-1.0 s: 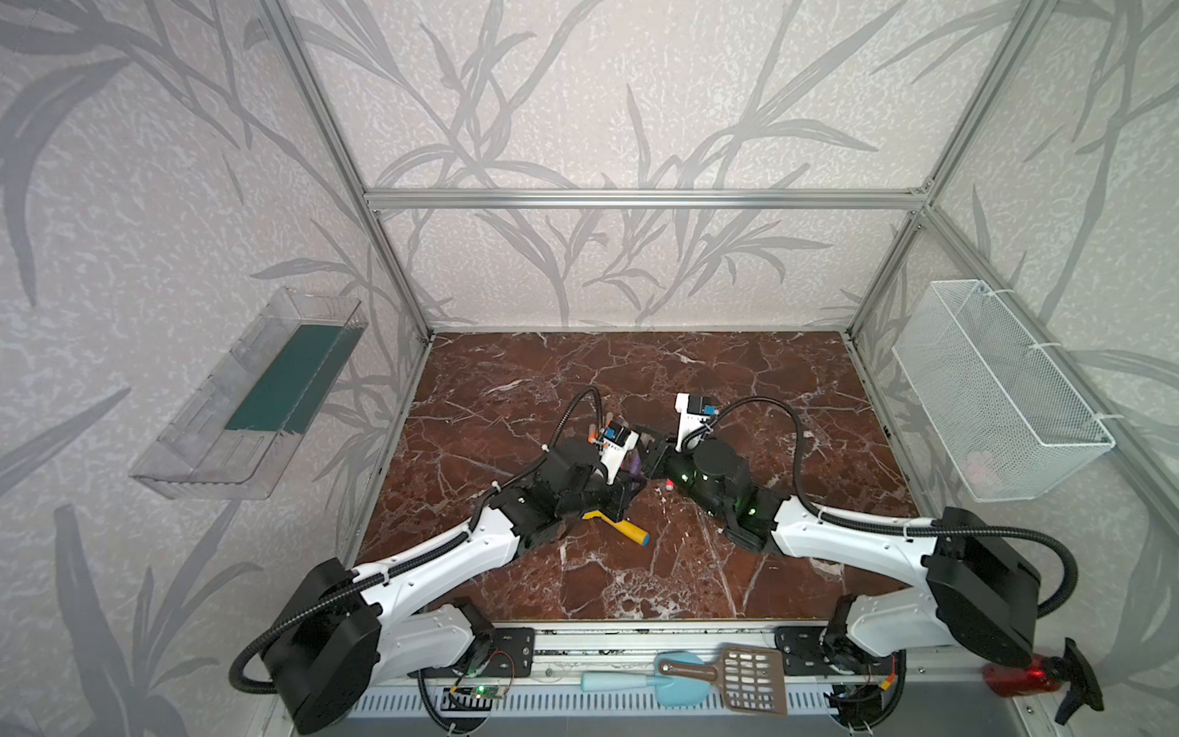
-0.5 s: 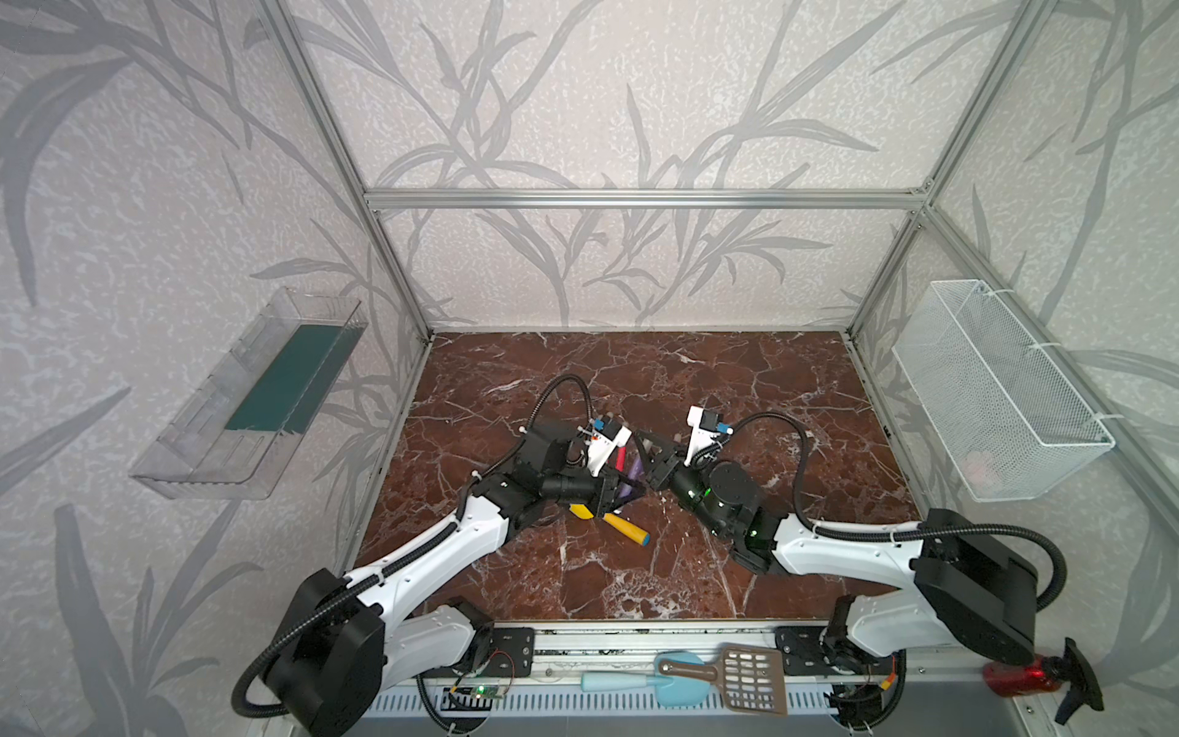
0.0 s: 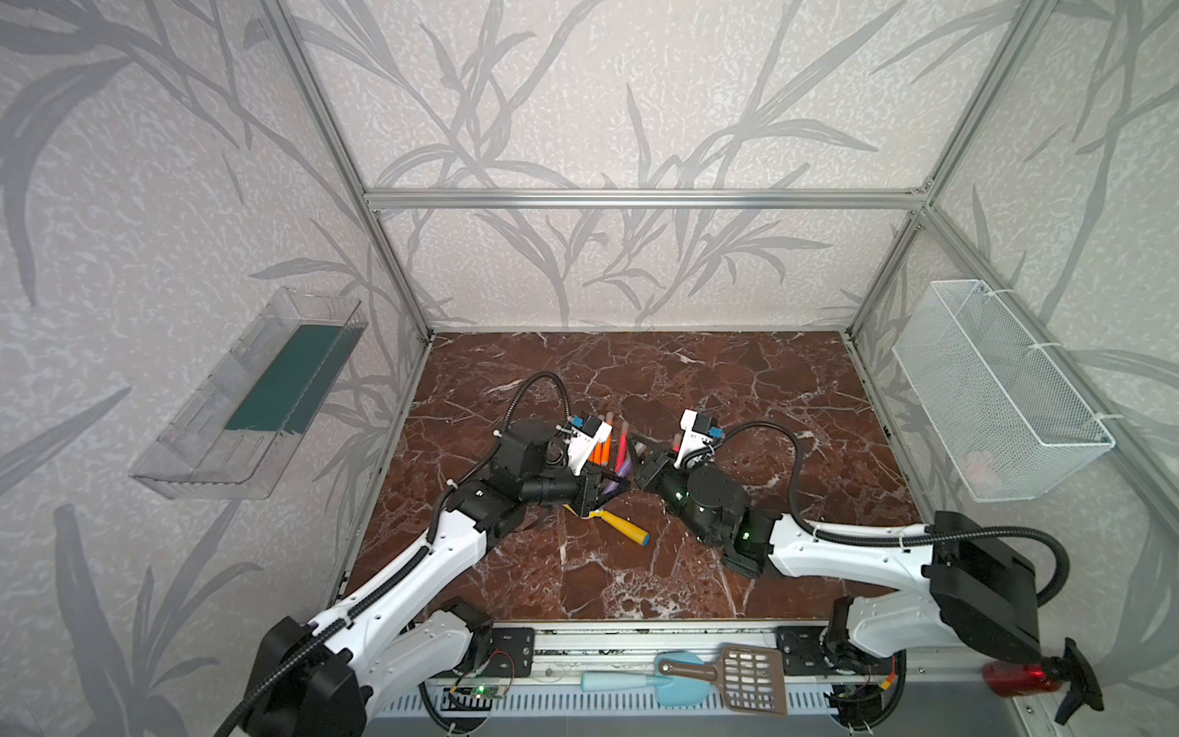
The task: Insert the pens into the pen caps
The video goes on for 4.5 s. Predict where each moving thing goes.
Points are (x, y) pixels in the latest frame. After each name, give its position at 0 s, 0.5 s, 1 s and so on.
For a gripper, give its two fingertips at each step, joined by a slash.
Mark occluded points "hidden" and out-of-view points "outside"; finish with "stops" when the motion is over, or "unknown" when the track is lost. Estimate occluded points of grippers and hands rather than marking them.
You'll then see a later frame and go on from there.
purple pen: (613, 481) (590, 444) (562, 413) hidden (578, 440) stops
robot's left gripper: (621, 475)/(624, 477) (606, 480)/(611, 483) (565, 414)/(571, 414) (561, 437)/(566, 436) (575, 438)/(580, 437) (568, 439)/(579, 436) (493, 399)/(536, 383) (434, 450)/(477, 431) (446, 442)/(490, 429) (452, 434)/(496, 423)
robot's right gripper: (624, 443)/(629, 445) (607, 451)/(612, 453) (625, 473)/(657, 469) (717, 448)/(760, 452) (730, 471)/(772, 472) (755, 413)/(802, 430) (788, 415)/(839, 428) (780, 438)/(829, 442) (760, 429)/(806, 427) (759, 432)/(806, 429)

